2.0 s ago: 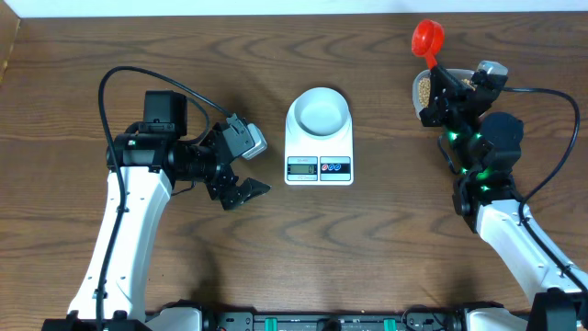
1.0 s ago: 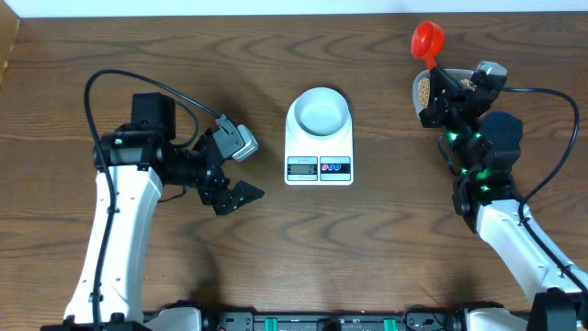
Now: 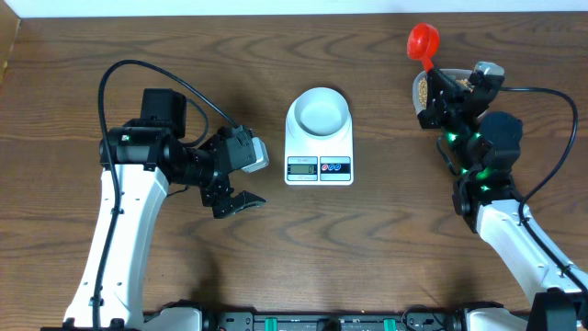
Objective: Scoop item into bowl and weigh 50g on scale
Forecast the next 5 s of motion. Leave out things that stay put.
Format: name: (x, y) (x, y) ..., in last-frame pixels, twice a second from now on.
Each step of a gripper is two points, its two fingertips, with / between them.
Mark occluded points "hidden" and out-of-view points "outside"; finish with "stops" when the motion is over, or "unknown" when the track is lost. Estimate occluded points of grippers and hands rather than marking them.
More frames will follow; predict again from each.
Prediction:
red measuring scoop: (424, 45) (424, 46) (424, 46) (424, 46) (424, 46) (424, 46) (424, 46) (424, 46) (424, 46) (421, 49) (415, 58)
robot's left gripper: (253, 154)/(262, 200) (253, 154)/(262, 200) (248, 142)/(263, 186) (242, 146)/(262, 185) (241, 137)/(263, 175) (229, 143)/(252, 181) (230, 135)/(255, 170) (231, 142)/(251, 182) stops
robot's right gripper: (432, 72)/(432, 72) (431, 73)/(431, 73) (432, 73)/(432, 73) (431, 73)/(431, 73) (431, 73)/(431, 73) (431, 73)/(431, 73) (431, 73)/(431, 73) (431, 73)/(431, 73) (431, 73)/(431, 73) (428, 75)/(428, 75) (421, 86)/(421, 86)

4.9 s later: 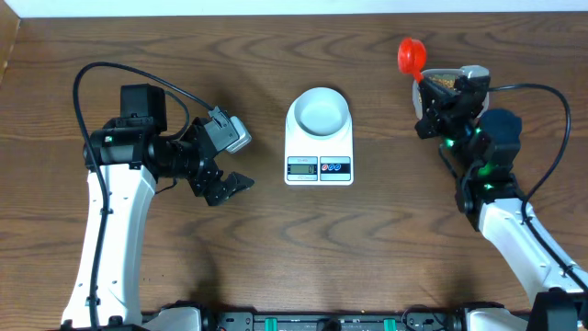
red measuring scoop: (413, 59) (426, 53) (438, 54) (450, 49) (452, 46) (452, 45) (452, 46) (451, 50) (451, 51) (452, 53) (459, 66)
robot's right gripper: (423, 83)/(423, 83) (435, 67)/(435, 67) (447, 72)/(447, 72) (457, 64)/(457, 64) (457, 60)/(457, 60) (457, 60)/(457, 60) (457, 61)/(457, 61) (457, 65)/(457, 65) (457, 65)/(457, 65) (457, 65)/(457, 65) (457, 80)/(457, 80)

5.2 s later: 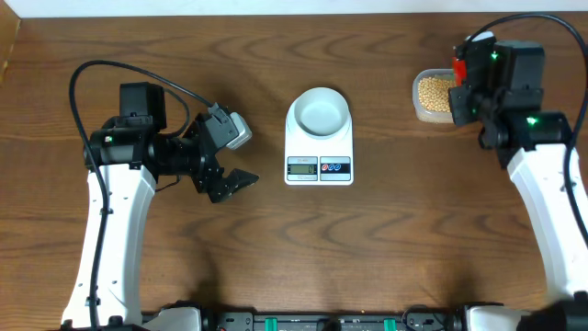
red measuring scoop: (462, 71) hidden hidden hidden (457, 93) (457, 98) stops
robot's right gripper: (466, 85)/(466, 85) (474, 90)/(474, 90) (473, 96)/(473, 96) (457, 102)/(457, 102) (459, 105)/(459, 105) (461, 109)/(461, 109) (452, 113)/(452, 113) (465, 114)/(465, 114) stops

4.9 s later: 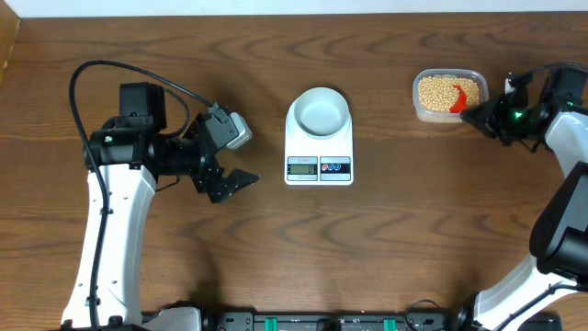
red measuring scoop: (455, 99) (458, 99) (460, 96) (465, 93) (464, 88) (461, 85) (448, 80) (416, 75) (387, 79) (358, 82) (340, 86)
robot's right gripper: (464, 114)/(464, 114) (471, 111)/(471, 111) (477, 109)/(477, 109) (486, 107)/(486, 107) (484, 104)/(484, 104) (483, 101)/(483, 101) (469, 97)/(469, 97) (439, 91)/(439, 91) (409, 90)/(409, 90) (377, 93)/(377, 93) (366, 97)/(366, 97)

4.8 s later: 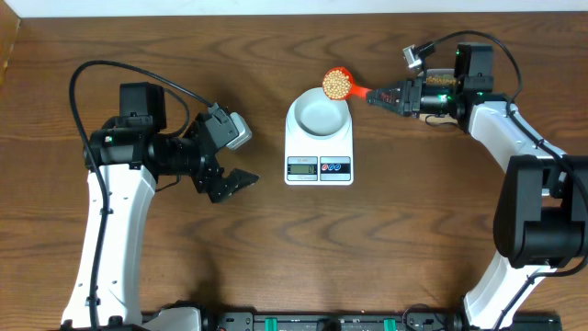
red measuring scoop: (341, 85) (339, 88) (335, 91) (336, 94) (336, 97) (337, 97) (333, 98) (326, 100) stops
robot's right gripper: (367, 96)/(367, 96) (364, 98)/(364, 98) (362, 103)/(362, 103) (362, 109)/(362, 109) (362, 109)/(362, 109) (363, 108)/(363, 108) (363, 107)/(363, 107) (353, 110)/(353, 110) stops

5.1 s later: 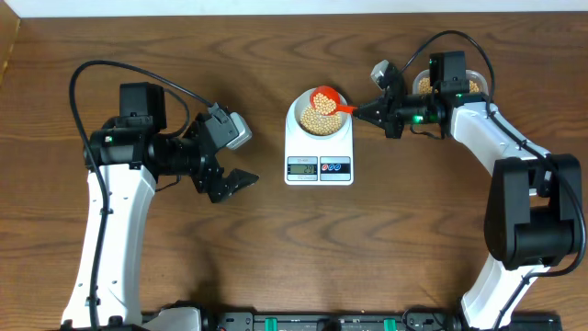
red measuring scoop: (328, 102) (328, 102) (329, 100) (330, 99) (330, 98) (330, 97) (330, 96) (332, 95) (333, 90) stops
robot's right gripper: (355, 112)/(355, 112) (355, 111)/(355, 111) (356, 110)/(356, 110) (357, 109)/(357, 109) (357, 109)/(357, 109) (357, 108)/(357, 108) (357, 106)/(357, 106) (358, 106)/(358, 106) (360, 102)/(360, 102) stops

